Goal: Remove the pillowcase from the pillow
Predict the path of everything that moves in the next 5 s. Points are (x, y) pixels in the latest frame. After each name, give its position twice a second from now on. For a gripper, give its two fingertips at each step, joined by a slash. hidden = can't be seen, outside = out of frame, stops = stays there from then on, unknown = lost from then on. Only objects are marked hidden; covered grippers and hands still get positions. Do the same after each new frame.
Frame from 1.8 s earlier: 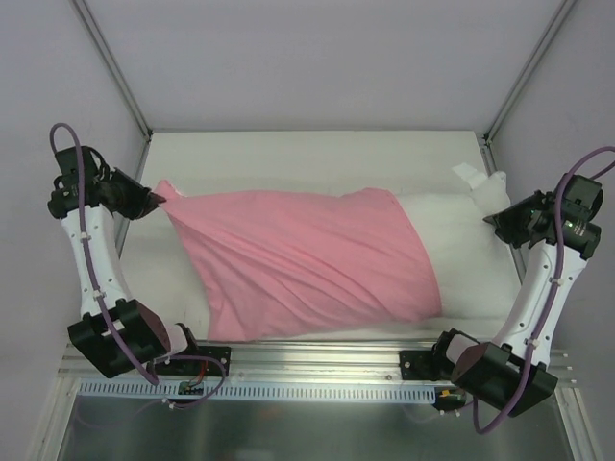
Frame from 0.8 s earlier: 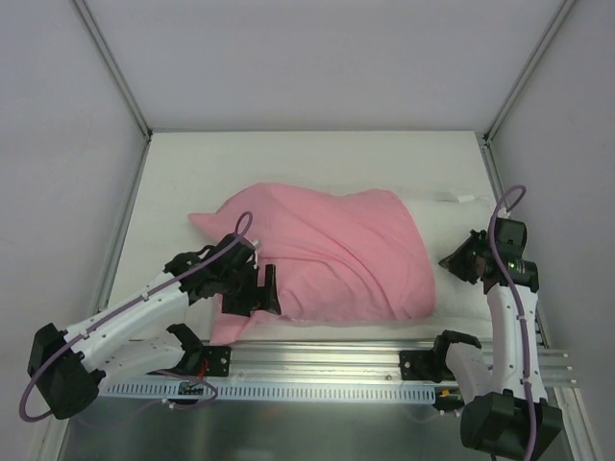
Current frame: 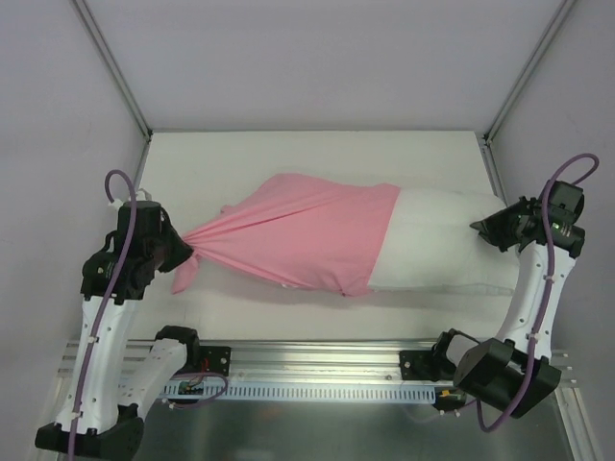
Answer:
pink pillowcase: (302, 236) (285, 251) (283, 254) (283, 258) (284, 259) (286, 271) (277, 273) (275, 276) (275, 280) (272, 278) (274, 267)
white pillow: (391, 238) (386, 250) (386, 253) (385, 259) (384, 261) (386, 264) (385, 266) (386, 267) (389, 269) (388, 267) (403, 251)
robot's left gripper: (187, 249)/(188, 249) (167, 262)/(196, 238) (217, 223)/(248, 207) (237, 212)/(267, 196) (247, 210)/(273, 189) (245, 212)/(246, 212) (181, 192)/(181, 191) (185, 199)/(211, 176) (268, 288)/(302, 296) (298, 320)/(303, 322) (260, 295)/(261, 295)
robot's right gripper: (476, 226)/(476, 227) (462, 219)/(482, 249) (407, 215)/(443, 224) (399, 246)/(399, 246) (397, 252)/(397, 252) (412, 244)/(413, 244) (445, 247)/(446, 248) (429, 234)/(458, 250) (405, 274)/(440, 281) (399, 270)/(430, 277) (411, 240)/(412, 240)

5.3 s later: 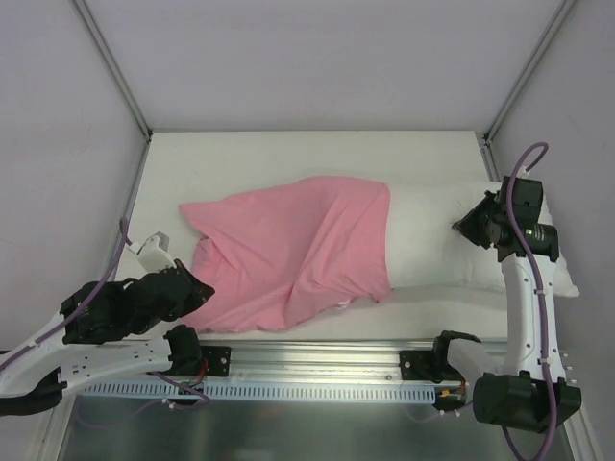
pink pillowcase: (290, 254) (291, 238) (290, 238) (289, 236) (282, 227) (260, 225) (244, 227) (243, 232) (242, 239) (243, 246) (240, 261)
white pillow: (429, 236) (430, 245) (430, 246) (429, 248) (417, 249) (400, 246) (387, 247) (385, 251) (382, 257) (379, 263) (386, 259)
robot's left gripper: (212, 290)/(212, 289) (229, 283)/(268, 287) (279, 272)/(310, 286) (306, 282)/(308, 282) (284, 250)/(285, 250) (247, 241)/(248, 241) (239, 259)/(258, 255) (235, 244)/(267, 240) (262, 211)/(294, 211) (310, 192)/(344, 198) (309, 207)/(310, 207)
robot's right gripper: (456, 225)/(456, 226) (438, 223)/(466, 244) (434, 241)/(468, 256) (401, 267)/(438, 268) (416, 250)/(416, 250) (471, 258)/(471, 258) (429, 262)/(464, 270) (345, 215)/(381, 212) (351, 241)/(351, 241) (354, 251)/(355, 251) (366, 250)/(367, 250)

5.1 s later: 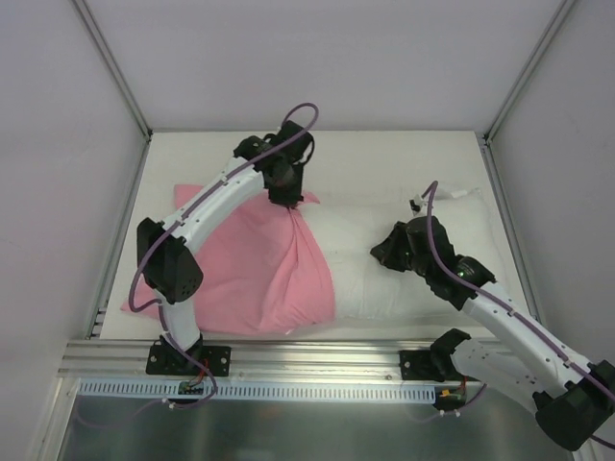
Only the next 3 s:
pink pillowcase: (240, 263) (241, 269) (244, 269) (228, 257) (209, 245) (190, 244) (183, 244)
white pillow: (387, 258) (406, 258) (439, 258) (430, 243) (419, 228) (407, 220) (405, 219)
robot's left gripper: (291, 205)/(292, 205) (255, 205)/(256, 205) (224, 207)/(225, 206) (207, 193)/(208, 193) (152, 126)/(153, 126) (182, 166)/(217, 150) (219, 233)/(253, 229)
robot's right gripper: (375, 251)/(375, 251) (394, 254)/(395, 254) (444, 255)/(445, 255) (459, 244)/(459, 244) (441, 183)/(442, 183) (417, 170)/(452, 185) (439, 216)/(478, 227)

